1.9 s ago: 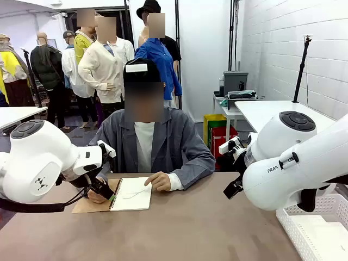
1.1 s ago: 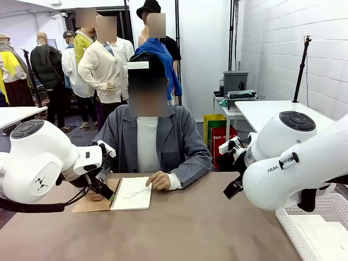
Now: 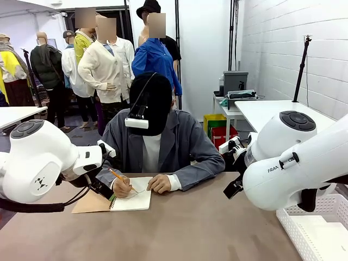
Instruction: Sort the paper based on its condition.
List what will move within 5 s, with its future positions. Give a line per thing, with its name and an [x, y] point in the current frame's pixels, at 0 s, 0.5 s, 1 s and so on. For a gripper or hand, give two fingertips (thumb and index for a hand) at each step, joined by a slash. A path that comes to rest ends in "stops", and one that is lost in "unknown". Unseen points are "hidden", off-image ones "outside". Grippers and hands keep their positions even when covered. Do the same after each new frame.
robot's left gripper: [113, 200]/[97, 189] [113, 200]/[97, 189] [117, 205]/[102, 195] [107, 185]/[93, 176] [107, 181]/[93, 172] [106, 182]/[92, 173] [89, 175]/[80, 166] [69, 155]/[64, 147] [61, 121]/[55, 111] [62, 116]/[55, 106] [62, 117]/[56, 107]
robot's right gripper: [246, 185]/[227, 198] [246, 185]/[227, 198] [245, 178]/[227, 191] [255, 158]/[239, 175] [256, 159]/[240, 177] [248, 163]/[231, 180] [231, 164]/[214, 178] [225, 142]/[210, 156] [219, 118]/[203, 129] [217, 110]/[201, 121] [218, 110]/[201, 121]

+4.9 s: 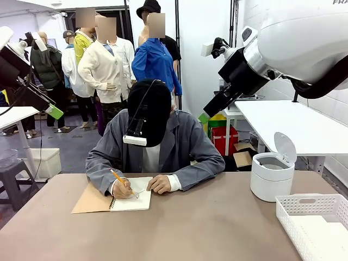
white notebook sheet with pencil sketch: [133, 194] [133, 194] [133, 194] [133, 194] [133, 194] [132, 194] [133, 193] [135, 188] [138, 184] [135, 179] [128, 173]
orange pencil: [123, 183] [123, 183] [124, 183] [125, 184] [117, 183] [102, 187] [89, 193] [93, 193] [98, 192] [102, 189] [105, 184]
hand on the left: [132, 190]/[130, 194] [132, 190]/[130, 194] [132, 190]/[131, 193] [133, 190]/[132, 193] [125, 189]/[122, 192] [107, 191]/[106, 196] [92, 195]/[94, 201] [96, 194]/[99, 201] [100, 194]/[103, 201] [105, 190]/[108, 195] [111, 182]/[114, 187]
hand on the right: [152, 184]/[147, 190] [152, 184]/[147, 190] [152, 184]/[147, 190] [152, 184]/[147, 190] [152, 184]/[147, 190] [142, 192]/[140, 199] [131, 201]/[133, 210] [139, 195]/[140, 202] [147, 190]/[148, 194] [147, 184]/[147, 188] [144, 179]/[139, 184]

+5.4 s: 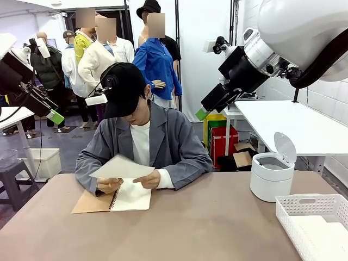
white notebook sheet with pencil sketch: [122, 169] [176, 161] [192, 160] [194, 161] stops
orange pencil: [108, 179] [105, 179] [116, 179] [127, 179] stops
hand on the left: [115, 176]/[119, 180] [110, 182]/[115, 187] [122, 182]/[126, 187] [131, 181]/[134, 185] stops
hand on the right: [141, 174]/[133, 181] [175, 164]/[171, 170] [183, 162]/[181, 168] stops
robot's right gripper: [216, 112]/[198, 117] [216, 112]/[198, 117] [216, 112]/[198, 117] [216, 113]/[198, 117] [218, 124]/[201, 110] [224, 147]/[206, 130] [223, 151]/[205, 133] [217, 159]/[201, 139] [214, 166]/[198, 144] [210, 169]/[198, 153] [203, 163]/[201, 159]

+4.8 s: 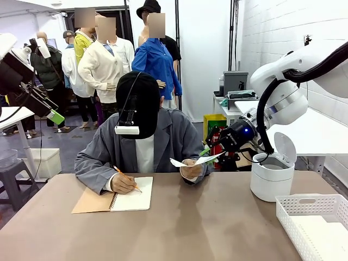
white notebook sheet with pencil sketch: [196, 160] [196, 159] [196, 163] [222, 173] [256, 176] [297, 184] [307, 199] [317, 214] [321, 222] [322, 225] [324, 230]
robot's right gripper: [205, 165]/[199, 157] [202, 161]/[202, 161] [201, 157]/[201, 157] [217, 159]/[217, 159] [252, 164]/[252, 164] [292, 173]/[292, 173] [326, 197]/[326, 197] [320, 210]/[320, 209] [319, 209]/[319, 209] [320, 209]/[318, 209] [335, 209]/[318, 207]

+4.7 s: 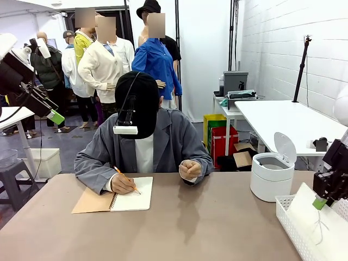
white notebook sheet with pencil sketch: [322, 226] [325, 233] [328, 240] [330, 243] stops
plain white notebook sheet: [133, 194] [133, 194] [133, 194] [133, 194] [133, 194] [133, 194] [133, 193] [133, 193] [133, 193] [133, 193] [140, 192]
orange pencil: [127, 181] [127, 180] [128, 180] [126, 181] [127, 180] [105, 186] [92, 191] [106, 188] [123, 181] [122, 179] [114, 184]
hand on the left: [133, 182]/[135, 187] [133, 181]/[136, 186] [134, 181]/[136, 186] [132, 182]/[135, 186] [132, 181]/[135, 186] [112, 188]/[115, 192] [98, 194]/[99, 199] [111, 190]/[112, 195] [129, 184]/[131, 188] [127, 182]/[129, 187] [119, 187]/[120, 192]
hand on the right: [183, 163]/[187, 171] [183, 163]/[187, 171] [183, 163]/[187, 171] [183, 163]/[187, 171] [182, 163]/[186, 171] [159, 181]/[160, 191] [138, 198]/[137, 207] [135, 201]/[133, 209] [136, 201]/[133, 208] [136, 201]/[133, 208] [148, 199]/[145, 205]
robot's right gripper: [325, 210]/[317, 209] [344, 206]/[321, 204] outside/[326, 194] outside/[325, 194] outside/[325, 194] [341, 185]/[314, 188] [299, 162]/[282, 172] [257, 141]/[246, 153] [224, 129]/[214, 137] [206, 110]/[195, 115] [198, 108]/[186, 109]

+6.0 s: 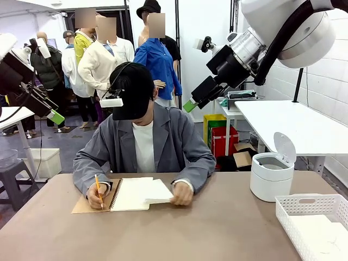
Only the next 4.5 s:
plain white notebook sheet: [154, 191] [141, 187] [132, 178] [138, 168] [186, 158] [200, 157] stops
orange pencil: [99, 192] [114, 187] [112, 182] [107, 178] [114, 179] [120, 179] [124, 178] [128, 178] stops
hand on the left: [102, 195]/[102, 203] [118, 186]/[123, 191] [119, 179]/[125, 185] [116, 176]/[122, 180] [119, 179]/[125, 183] [124, 180]/[128, 185] [128, 179]/[132, 184] [133, 180]/[135, 185] stops
hand on the right: [173, 197]/[170, 201] [159, 190]/[156, 194] [151, 182]/[145, 186] [153, 172]/[146, 178] [180, 163]/[175, 169] [190, 161]/[185, 166] stops
robot's right gripper: [198, 108]/[185, 110] [196, 105]/[183, 107] [192, 101]/[178, 102] [192, 102]/[178, 104] [192, 102]/[178, 104] [192, 102]/[178, 104] [192, 102]/[178, 104] [192, 102]/[178, 104] [212, 120]/[194, 117] [232, 145]/[210, 134]

